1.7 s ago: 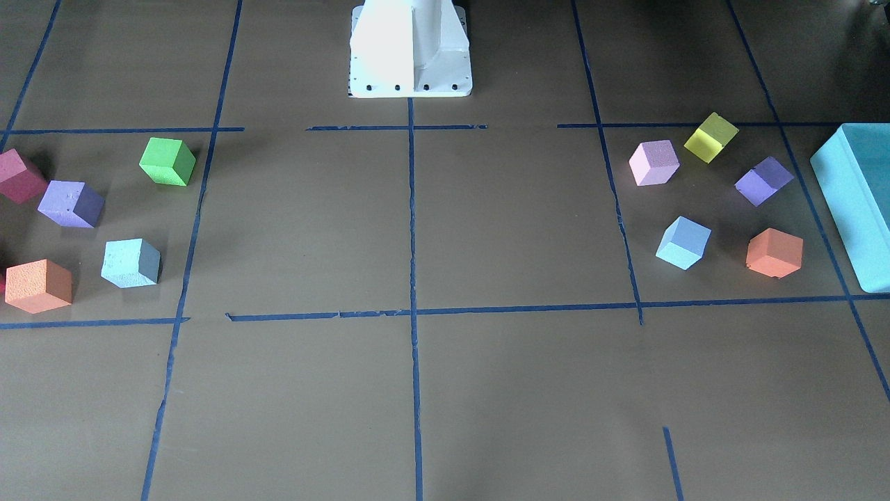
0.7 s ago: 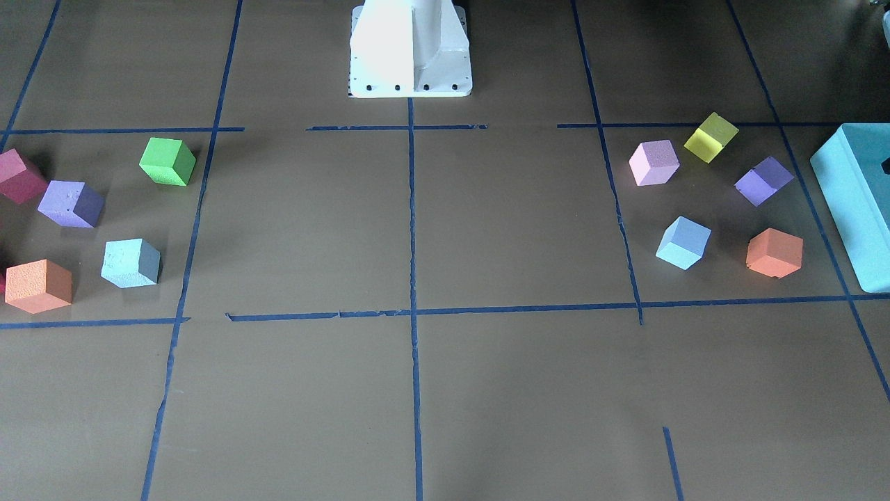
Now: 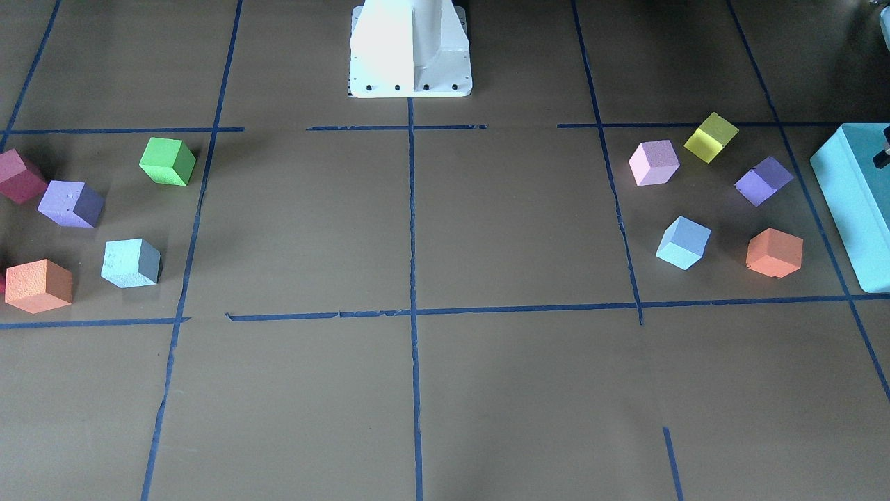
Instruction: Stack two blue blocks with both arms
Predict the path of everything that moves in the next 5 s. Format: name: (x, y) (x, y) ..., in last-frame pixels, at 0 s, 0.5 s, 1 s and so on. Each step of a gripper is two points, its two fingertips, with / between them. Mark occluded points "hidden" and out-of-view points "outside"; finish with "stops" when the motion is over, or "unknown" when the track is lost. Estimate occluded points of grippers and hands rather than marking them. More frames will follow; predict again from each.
light blue block: (131, 263) (131, 263) (131, 263) (131, 263) (131, 263) (238, 262) (368, 262) (395, 258) (407, 253) (414, 250) (414, 250)
robot's left gripper: outside/(879, 165) outside/(877, 164) outside/(877, 163) outside/(877, 162) outside/(877, 161) outside/(876, 161) outside/(876, 161) outside/(873, 159) outside/(871, 158) outside/(866, 159) (843, 197)/(793, 177)
robot's right gripper: outside (68, 239)/(11, 252) (142, 262)/(89, 273) (152, 261)/(101, 272) (154, 264)/(121, 270) (260, 263)/(229, 268) (390, 261)/(360, 263) (422, 258)/(393, 259) (425, 254)/(397, 255) (433, 249)/(390, 250) (404, 229)/(350, 230)

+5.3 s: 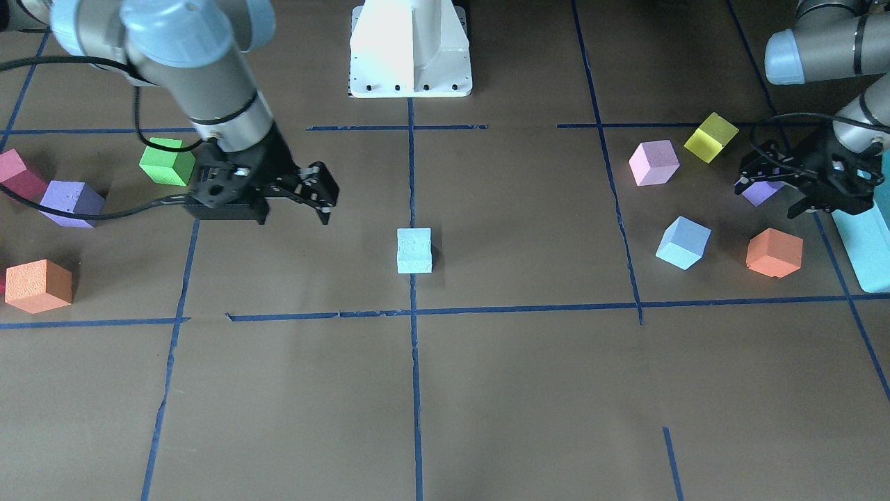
light blue block: (683, 242) (683, 242) (683, 242) (677, 242) (665, 242) (652, 242) (550, 238) (447, 235) (420, 234) stops
robot's left gripper: (789, 215)/(740, 193) (733, 240)/(687, 216) (715, 249)/(670, 225) (711, 261)/(667, 237) (705, 261)/(668, 241) (639, 250)/(613, 240) (497, 232)/(468, 226) (441, 238)/(411, 234) (428, 239)/(399, 236) stops
robot's right gripper: (326, 220)/(268, 220) (224, 216)/(164, 220) (216, 219)/(156, 223) (215, 220)/(155, 224) (214, 222)/(154, 226) (211, 224)/(151, 227) (195, 228)/(135, 230) stops

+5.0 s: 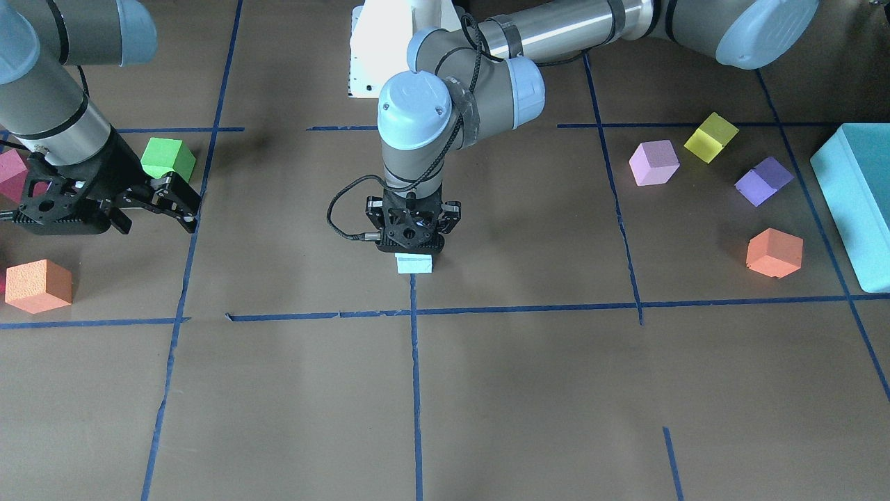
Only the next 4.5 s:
robot's left gripper: (426, 244)/(397, 243) (426, 244)/(397, 243) (428, 243)/(393, 241) (433, 238)/(381, 234) (490, 222)/(432, 215) (687, 208)/(628, 192) (881, 194)/(821, 178) outside/(879, 159) outside/(886, 154) outside/(887, 156)
robot's right gripper: (191, 227)/(131, 229) (191, 228)/(130, 229) (190, 229)/(130, 229) (189, 229)/(129, 230) (171, 233)/(109, 234) (75, 238)/(7, 243) outside outside outside outside

